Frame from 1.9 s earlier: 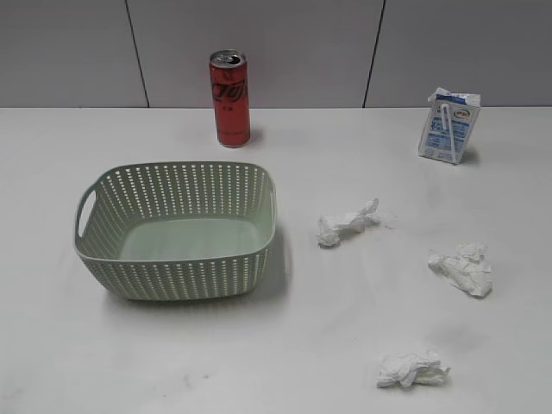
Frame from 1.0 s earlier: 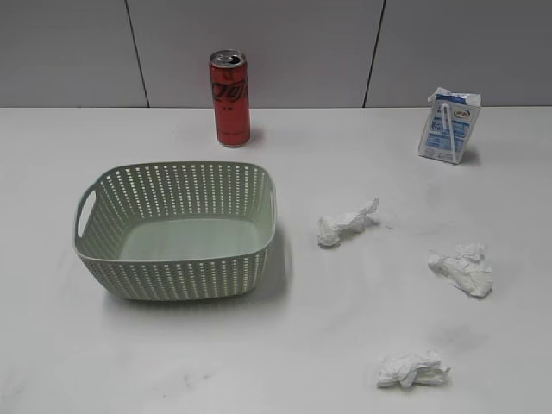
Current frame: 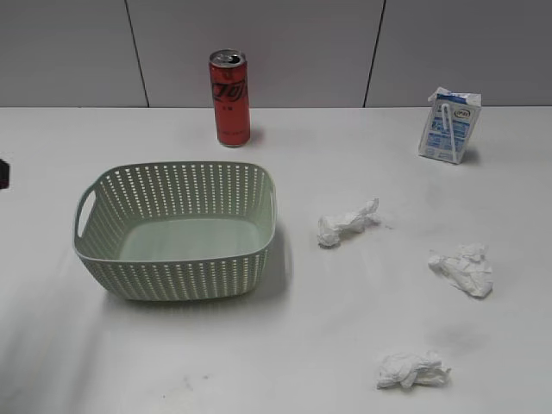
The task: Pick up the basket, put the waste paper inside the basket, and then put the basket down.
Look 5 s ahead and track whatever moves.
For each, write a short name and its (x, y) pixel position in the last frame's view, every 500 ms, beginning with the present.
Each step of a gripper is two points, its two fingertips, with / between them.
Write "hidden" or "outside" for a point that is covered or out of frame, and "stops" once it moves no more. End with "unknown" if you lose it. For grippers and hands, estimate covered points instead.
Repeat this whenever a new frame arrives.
green perforated plastic basket: (176, 229) (176, 229) (176, 229) (176, 229) (173, 230) (159, 233) (138, 235) (124, 240) (126, 249) (131, 264) (131, 263)
robot's left gripper: outside (50, 186)/(101, 190) (75, 224)/(122, 224) (87, 226)/(120, 226) (95, 234)/(111, 234) (92, 211)/(92, 211) (48, 216)/(49, 216) (37, 244)/(38, 244) (42, 258)/(43, 258) (49, 269)/(50, 269) (50, 267)/(50, 267)
robot's right gripper: outside outside outside outside outside outside outside outside outside (471, 244)/(517, 245) (437, 274)/(472, 266)

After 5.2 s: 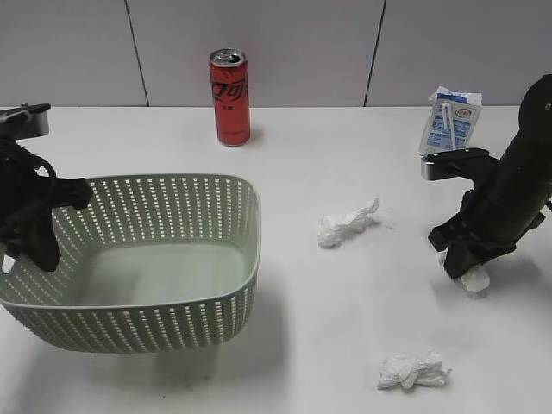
crumpled white tissue: (465, 269) (367, 142) (184, 138) (159, 242) (173, 267) stops
twisted white tissue: (348, 223) (348, 223) (348, 223) (348, 223) (348, 223) (348, 223) (349, 226) (346, 233) (335, 237) (325, 242) (314, 246)
robot's right gripper: (450, 272)/(458, 270) (348, 144)/(348, 144) (126, 127)/(127, 127) (120, 230)/(163, 192) (291, 91)/(341, 86) (324, 175)/(370, 180) (320, 231)/(363, 238) (338, 202)/(339, 202) (206, 127)/(207, 127) (155, 218)/(192, 186) (213, 123)/(254, 106)

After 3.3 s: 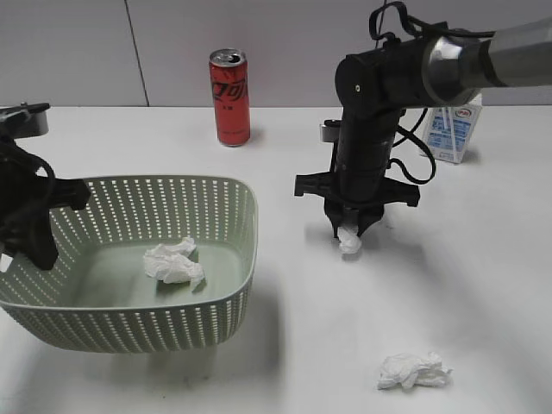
twisted white tissue: (350, 231) (340, 235) (329, 240) (319, 244) (308, 248) (298, 253) (287, 257) (277, 261) (266, 265) (256, 270) (245, 274)
robot's right gripper: (335, 234)/(352, 237) (294, 105)/(295, 105) (160, 177)/(169, 171) (170, 200)/(209, 171) (304, 82)/(350, 75) (390, 310)/(433, 307) (386, 354)/(429, 352) (395, 337)/(436, 330) (504, 69)/outside outside outside

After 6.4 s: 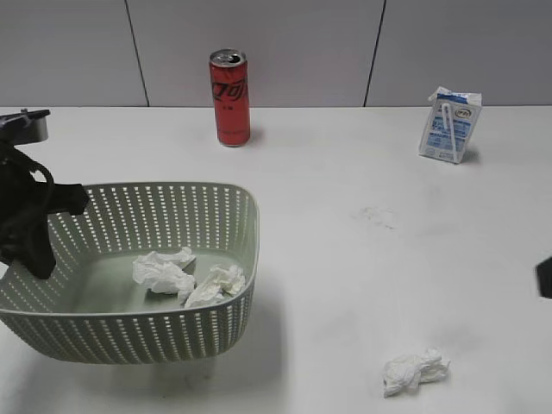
green perforated plastic basket: (129, 271) (130, 267) (130, 267) (130, 267) (129, 269) (128, 270) (128, 270) (128, 269) (145, 243) (176, 195) (206, 173)
crumpled white tissue: (164, 272) (166, 269) (166, 269) (166, 269) (164, 270) (162, 271) (159, 270) (152, 261) (163, 231) (188, 188) (212, 168)
twisted white tissue: (215, 286) (216, 283) (216, 283) (216, 283) (215, 284) (213, 286) (213, 285) (216, 282) (233, 255) (257, 207) (278, 185)
wadded white tissue: (415, 372) (415, 372) (415, 372) (417, 376) (399, 305) (278, 133) (175, 180) (135, 297) (147, 273) (178, 223) (206, 198)
robot's left gripper: (44, 275)/(44, 275) (46, 271)/(47, 271) (47, 271)/(47, 271) (47, 271)/(47, 271) (46, 271)/(46, 271) (44, 271)/(44, 271) (44, 271)/(44, 271) (44, 271)/(44, 271) (44, 271)/(44, 271) (62, 222)/(63, 222) (159, 179)/(160, 179)
robot's right gripper: (542, 283)/outside (391, 347)/(446, 371) (378, 358)/(430, 391) (391, 372)/(436, 397) (404, 353)/(407, 354) (285, 58)/(288, 58) (140, 207)/(147, 198) (168, 234)/(200, 181) (388, 81)/(434, 61) (548, 79)/outside outside

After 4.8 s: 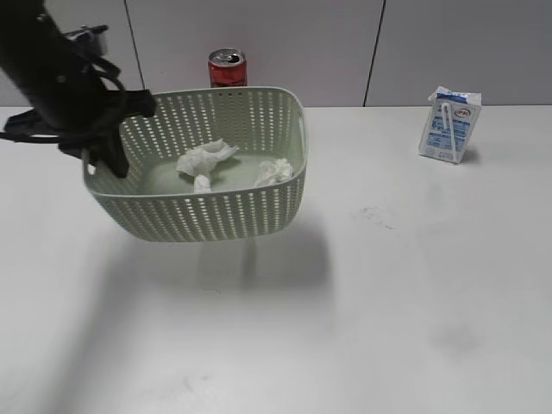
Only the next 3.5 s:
green perforated plastic basket: (197, 163) (225, 193) (237, 206) stops
crumpled white tissue: (205, 159) (227, 187) (237, 199) stops
twisted white tissue: (273, 175) (288, 206) (294, 220) stops
wadded white tissue: (199, 190) (220, 215) (229, 227) stops
robot's left gripper: (126, 174)/(126, 174) (171, 205)/(172, 205) (146, 189)/(191, 190) (40, 50)/(104, 55) outside stops

